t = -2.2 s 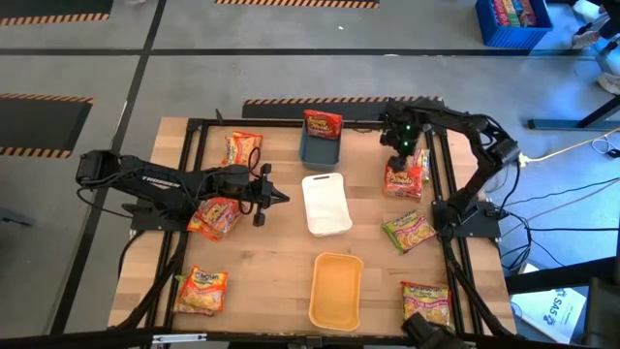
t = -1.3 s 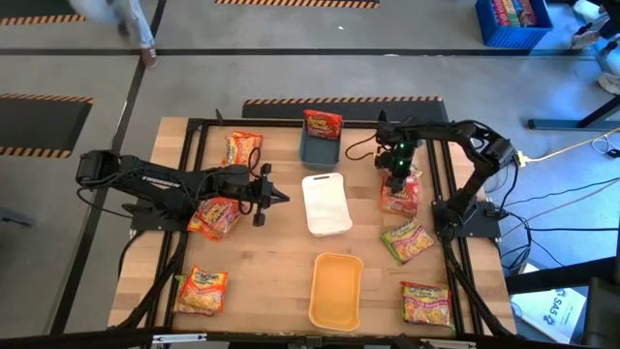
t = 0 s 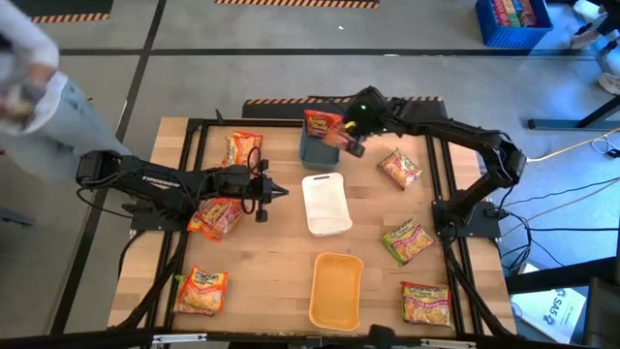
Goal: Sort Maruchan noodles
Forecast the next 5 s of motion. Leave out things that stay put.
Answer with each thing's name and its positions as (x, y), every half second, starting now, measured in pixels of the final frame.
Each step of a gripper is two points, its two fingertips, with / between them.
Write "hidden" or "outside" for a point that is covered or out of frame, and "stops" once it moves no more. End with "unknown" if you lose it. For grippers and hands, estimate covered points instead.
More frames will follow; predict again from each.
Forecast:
red noodle packet: (340, 137) (318, 120) (319, 126) (321, 131) (321, 136) stops
robot's left gripper: (289, 192)/(289, 193) (289, 193)/(289, 194) (287, 194)/(287, 195) (287, 192)/(287, 193) (287, 192)/(287, 193) (287, 192)/(287, 193) (289, 186)/(289, 187) (289, 178)/(289, 189) (255, 181)/(259, 191) (221, 183)/(227, 191) (219, 174)/(226, 182)
robot's right gripper: (346, 129)/(347, 126) (325, 114)/(326, 111) (320, 120)/(321, 117) (324, 126)/(324, 123) (321, 131)/(322, 126) (316, 139)/(318, 127) (334, 159)/(336, 147) (337, 193)/(338, 180) (339, 208)/(338, 195) (333, 215)/(331, 202) (331, 213)/(331, 200)

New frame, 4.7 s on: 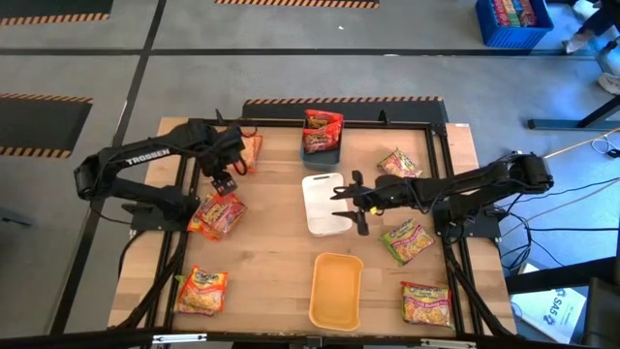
red noodle packet: (220, 211) (220, 211) (220, 211) (220, 211) (230, 217) (243, 223) (254, 229) (254, 229) (261, 238) (265, 246) (271, 243)
robot's left gripper: (219, 176)/(225, 184) (216, 173)/(225, 183) (215, 177)/(227, 190) (209, 193)/(222, 203) (217, 209)/(228, 217) (251, 212)/(258, 220) (249, 206)/(253, 219) (250, 218)/(254, 228) (260, 226)/(261, 231) (265, 235)/(264, 237) (273, 230)/(273, 230)

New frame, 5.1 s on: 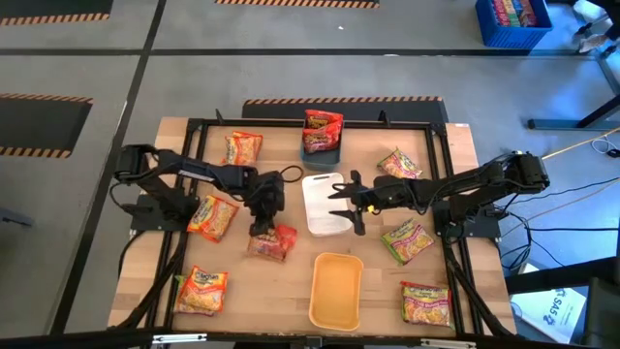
red noodle packet: (272, 241) (280, 221) (284, 207) (291, 196) (291, 192) (295, 192) (298, 186) (299, 184) (297, 187) (293, 192) (294, 192)
robot's left gripper: (274, 227)/(274, 227) (277, 208)/(277, 208) (278, 195)/(278, 195) (286, 184)/(286, 184) (285, 181)/(285, 181) (289, 184)/(289, 184) (288, 177)/(288, 178) (286, 170)/(288, 173) (288, 168)/(290, 184) (291, 183)/(291, 201) (294, 189)/(293, 201)
robot's right gripper: (328, 212)/(328, 200) (325, 207)/(327, 190) (324, 203)/(328, 184) (306, 206)/(310, 187) (306, 212)/(308, 193) (299, 205)/(303, 187) (297, 198)/(299, 190) (298, 194)/(300, 188) (298, 197)/(299, 191) (296, 201)/(297, 194) (295, 202)/(296, 195)

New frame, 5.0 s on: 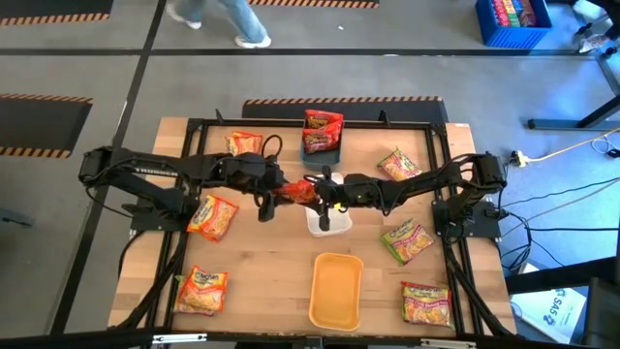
red noodle packet: (294, 192) (296, 183) (312, 142) (319, 134) (318, 137) (317, 140) (315, 142) (316, 147) (317, 153) stops
robot's left gripper: (294, 189)/(293, 201) (294, 179)/(294, 188) (310, 142)/(310, 152) (319, 136)/(319, 144) (315, 143)/(316, 151) (313, 138)/(314, 148) (315, 136)/(315, 146) (308, 133)/(309, 145) (292, 180)/(293, 192) (286, 189)/(287, 200) (287, 183)/(289, 193)
robot's right gripper: (295, 202)/(296, 195) (312, 197)/(314, 181) (344, 175)/(350, 164) (347, 177)/(353, 168) (347, 176)/(352, 167) (347, 177)/(352, 168) (347, 177)/(352, 168) (345, 185)/(349, 175) (346, 198)/(349, 187) (330, 168)/(331, 164) (328, 159)/(328, 159)

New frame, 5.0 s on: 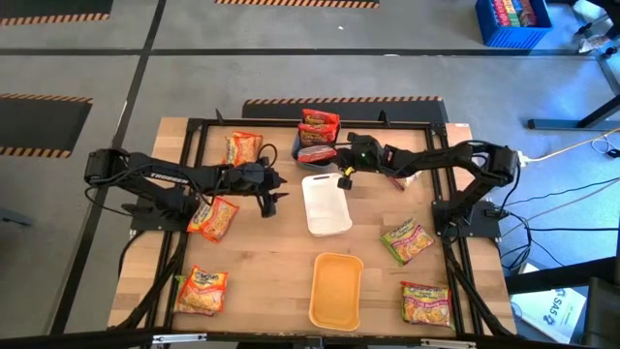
robot's left gripper: (287, 183)/(289, 193) (294, 173)/(296, 184) (297, 154)/(300, 164) (299, 132)/(305, 141) (300, 146)/(304, 156) (295, 192)/(296, 203) (292, 222)/(291, 234) (290, 231)/(288, 243) stops
robot's right gripper: (328, 159)/(328, 159) (327, 151)/(327, 150) (329, 142)/(329, 142) (329, 142)/(329, 141) (337, 151)/(337, 151) (360, 228)/(360, 228) (380, 271)/(380, 271) (412, 286)/(415, 282) (412, 295)/(421, 282) (414, 292)/(416, 287) (409, 284)/(409, 284)

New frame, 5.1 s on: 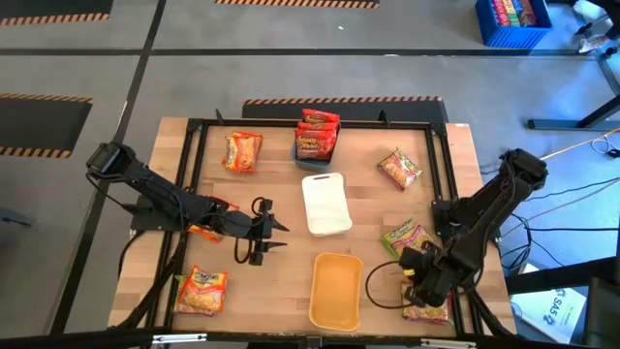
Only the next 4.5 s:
red noodle packet: hidden hidden hidden (424, 299) (424, 299) (418, 296) (408, 291) (393, 280) (386, 273) (386, 273)
green and pink noodle packet: (408, 241) (408, 241) (408, 241) (407, 233) (406, 217) (406, 210) stops
green and pink noodle packet: (424, 302) (424, 302) (424, 302) (411, 278) (399, 254) (397, 249) (397, 249) (395, 243) stops
robot's left gripper: (289, 231)/(287, 244) (289, 231)/(287, 244) (289, 232)/(287, 244) (287, 236)/(285, 249) (287, 236)/(285, 248) (287, 236)/(285, 249) (287, 236)/(285, 249) (289, 236)/(287, 249) (321, 237)/(319, 250) (355, 249)/(352, 261)
robot's right gripper: (408, 277)/(408, 277) (422, 304)/(422, 304) (430, 341)/(430, 341) (416, 302)/(416, 302) (414, 280)/(414, 280) (436, 310)/(441, 305) (407, 303)/(416, 292) (376, 279)/(386, 268) (396, 283)/(405, 272) (405, 280)/(415, 271)

